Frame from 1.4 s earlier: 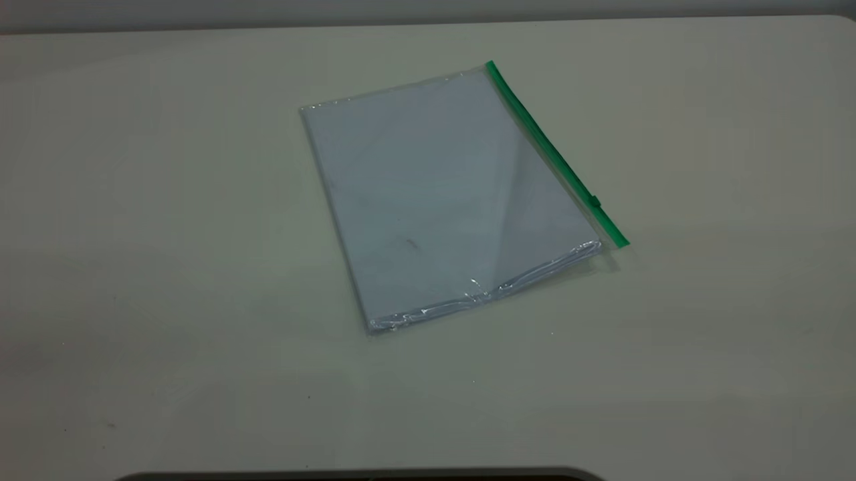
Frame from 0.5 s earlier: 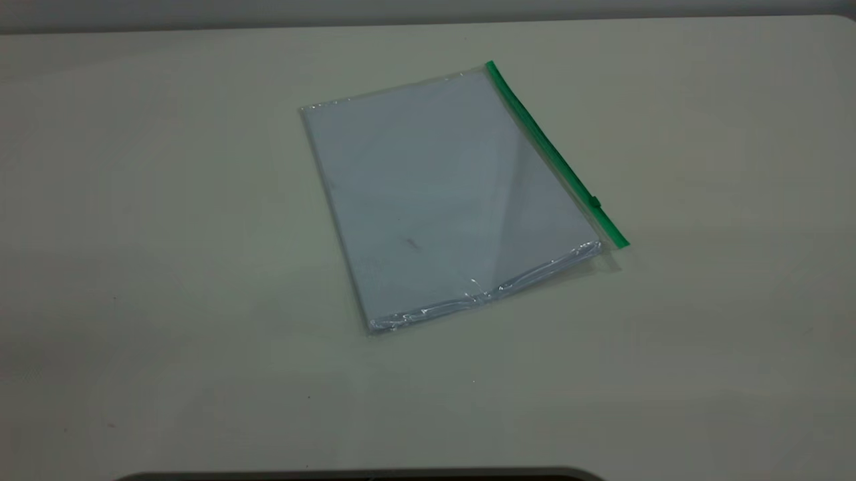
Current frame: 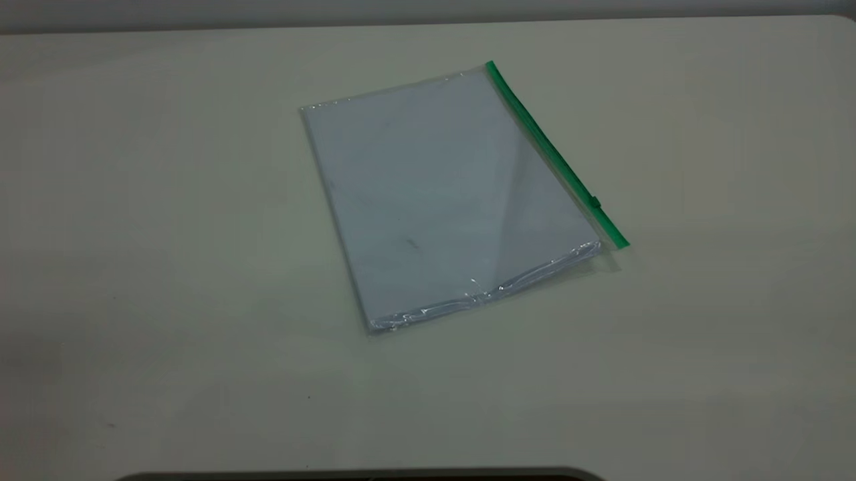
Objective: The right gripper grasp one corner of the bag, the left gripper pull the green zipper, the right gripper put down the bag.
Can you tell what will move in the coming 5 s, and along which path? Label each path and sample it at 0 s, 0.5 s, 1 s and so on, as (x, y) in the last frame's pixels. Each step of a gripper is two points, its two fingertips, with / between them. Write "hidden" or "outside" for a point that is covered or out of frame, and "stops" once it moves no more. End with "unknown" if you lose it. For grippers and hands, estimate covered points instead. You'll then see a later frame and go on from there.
clear plastic bag with green zipper: (448, 195) (448, 195) (448, 195) (448, 195) (448, 195) (448, 195) (448, 195) (434, 232) (455, 151) (447, 129) (417, 164)
robot's right gripper: outside outside outside (725, 125)/(771, 142) (618, 212)/(653, 231) (572, 232)/(600, 253) (568, 231)/(585, 245) (545, 213)/(546, 215) (599, 95)/(601, 95) (493, 68)/(495, 67) (514, 59)/(515, 57)

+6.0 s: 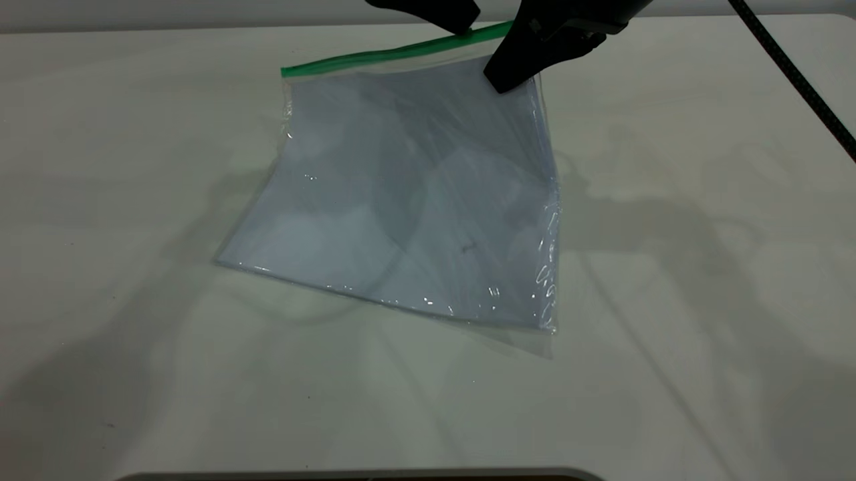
clear plastic bag with green zipper: (407, 180) (407, 180) (408, 177) (417, 164) (421, 158) (425, 151) (423, 148) (419, 147) (444, 156) (456, 191) (459, 206)
robot's left gripper: (461, 11)/(475, 29) (470, 34)/(484, 51) (475, 39)/(478, 43) (480, 32)/(482, 35) (447, 47)/(450, 50) (351, 34)/(353, 37) (271, 27)/(273, 29) (252, 28)/(255, 31) outside outside outside
robot's right gripper: (498, 76)/(500, 75) (498, 76)/(499, 75) (497, 75)/(499, 74) (525, 54)/(527, 53) (542, 49)/(544, 48) (538, 38)/(540, 37) (545, 38)/(547, 37) (544, 38)/(546, 37) (549, 44)/(551, 43) (545, 35)/(567, 26) outside

